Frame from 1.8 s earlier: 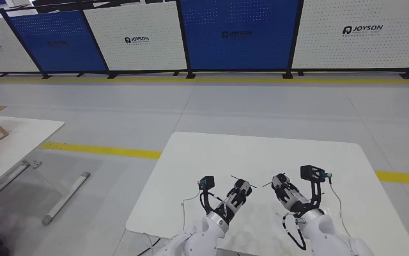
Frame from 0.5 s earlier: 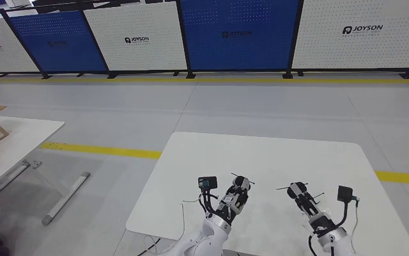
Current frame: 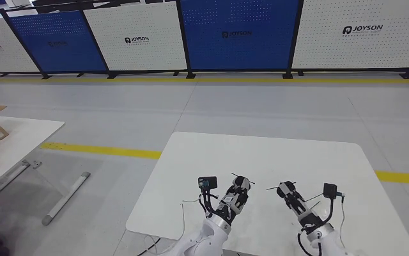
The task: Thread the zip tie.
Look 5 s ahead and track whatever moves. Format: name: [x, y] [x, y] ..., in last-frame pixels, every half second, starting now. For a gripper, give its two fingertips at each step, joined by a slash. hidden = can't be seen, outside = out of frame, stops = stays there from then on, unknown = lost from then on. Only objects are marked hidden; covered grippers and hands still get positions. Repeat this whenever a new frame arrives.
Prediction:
black zip tie: [281, 186] [273, 188] [276, 184] [275, 183] [275, 183] [273, 184] [272, 183] [270, 183] [268, 182] [272, 184] [274, 186]
robot's right gripper: [280, 183]/[280, 183] [272, 184]/[272, 184] [274, 180]/[274, 180] [271, 180]/[271, 180] [274, 179]/[274, 179] [272, 181]/[272, 181] [268, 179]/[268, 179] [269, 179]/[269, 180] [268, 179]/[268, 179] [271, 181]/[271, 181] [273, 183]/[273, 183]

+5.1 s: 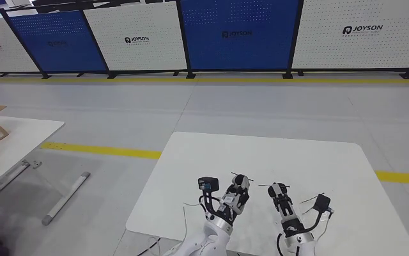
black zip tie: [274, 186] [271, 184] [267, 181] [267, 181] [269, 181] [271, 182] [271, 183] [270, 183] [268, 182] [265, 182] [263, 181]
robot's right gripper: [273, 183]/[273, 183] [272, 178]/[272, 178] [267, 176]/[267, 176] [269, 177]/[269, 177] [267, 177]/[267, 177] [270, 180]/[270, 180] [269, 179]/[269, 179] [270, 179]/[270, 179] [268, 179]/[268, 179] [265, 178]/[265, 178] [262, 177]/[262, 177]

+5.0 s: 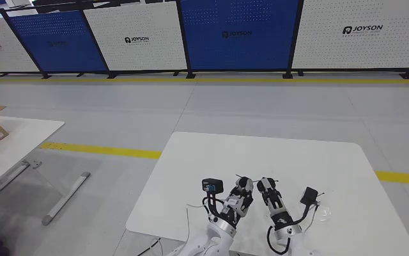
robot's left gripper: [252, 178]/[252, 178] [252, 178]/[252, 178] [249, 178]/[255, 179] [252, 178]/[252, 178] [253, 179]/[253, 179] [243, 176]/[259, 179] [245, 175]/[256, 177] [253, 178]/[254, 178] [252, 177]/[253, 177] [243, 174]/[258, 177] [252, 177]/[252, 177]

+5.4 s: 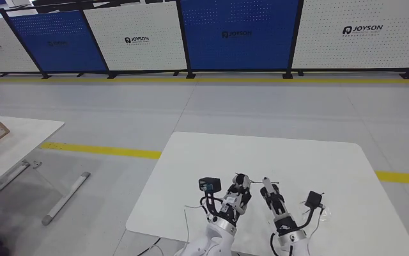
black zip tie: [263, 182] [263, 182] [262, 178] [259, 174] [262, 175] [265, 176] [265, 176] [267, 177] [268, 178] [266, 177] [264, 177]
robot's left gripper: [248, 174]/[248, 174] [247, 173]/[247, 173] [242, 169]/[243, 169] [241, 168]/[241, 168] [245, 169]/[245, 169] [246, 170]/[246, 170] stops
robot's right gripper: [265, 178]/[266, 185] [268, 182]/[270, 192] [263, 182]/[276, 192] [261, 183]/[282, 188] [253, 190]/[283, 188] [251, 187]/[284, 184] [251, 185]/[281, 183] [249, 184]/[271, 180] [253, 180]/[268, 178] [253, 180]/[263, 178] [257, 179]/[259, 178]

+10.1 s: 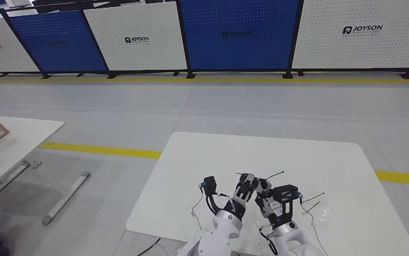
robot's right gripper: [257, 179]/[257, 179] [258, 180]/[258, 180] [256, 182]/[265, 181] [258, 180]/[265, 179] [257, 179]/[264, 178] [261, 179]/[261, 179] [260, 180]/[260, 180] [254, 182]/[268, 180] [261, 180]/[264, 179] [263, 180]/[263, 180] [261, 181]/[261, 181]

